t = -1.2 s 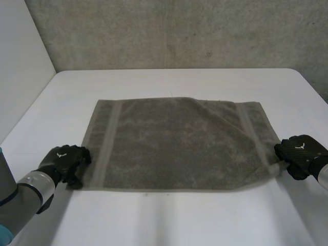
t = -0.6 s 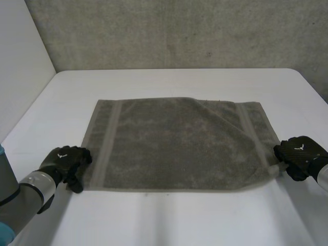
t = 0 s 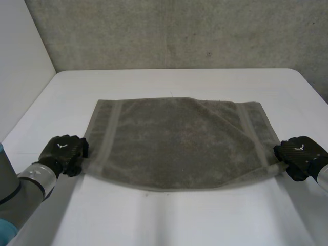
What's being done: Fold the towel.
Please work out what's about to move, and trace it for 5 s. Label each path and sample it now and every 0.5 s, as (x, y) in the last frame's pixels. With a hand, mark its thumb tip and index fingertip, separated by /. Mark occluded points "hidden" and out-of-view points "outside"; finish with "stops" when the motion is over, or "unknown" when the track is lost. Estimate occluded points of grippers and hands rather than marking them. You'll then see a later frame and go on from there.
grey towel: (180, 143) (179, 145) (179, 145) (179, 145) (180, 144) (184, 152) (190, 165) (192, 157) (191, 152) (189, 150) (188, 148)
left hand: (77, 172)/(85, 158) (73, 183)/(84, 167) (76, 188)/(88, 165) (75, 187)/(87, 163) (76, 182)/(85, 163) (71, 182)/(78, 169) (59, 190)/(68, 175) (81, 150)/(89, 138) (88, 147)/(97, 125) (89, 154)/(101, 120) (90, 159)/(104, 115)
right hand: (289, 171)/(279, 159) (288, 172)/(279, 160) (289, 173)/(279, 161) (289, 173)/(279, 161) (289, 173)/(279, 162) (301, 186)/(289, 173) (324, 192)/(309, 178) (295, 153)/(282, 140) (291, 154)/(277, 136) (296, 165)/(281, 141) (291, 172)/(273, 143)

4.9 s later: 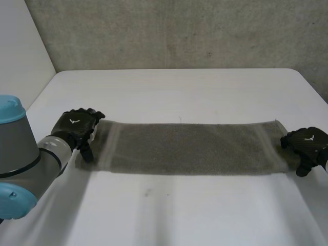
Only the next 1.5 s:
left hand: (89, 159)/(103, 116) (94, 156)/(107, 111) (98, 152)/(112, 106) (102, 149)/(115, 101)
right hand: (300, 173)/(283, 145) (253, 165)/(232, 135) (206, 157)/(181, 124) (168, 150)/(140, 116)

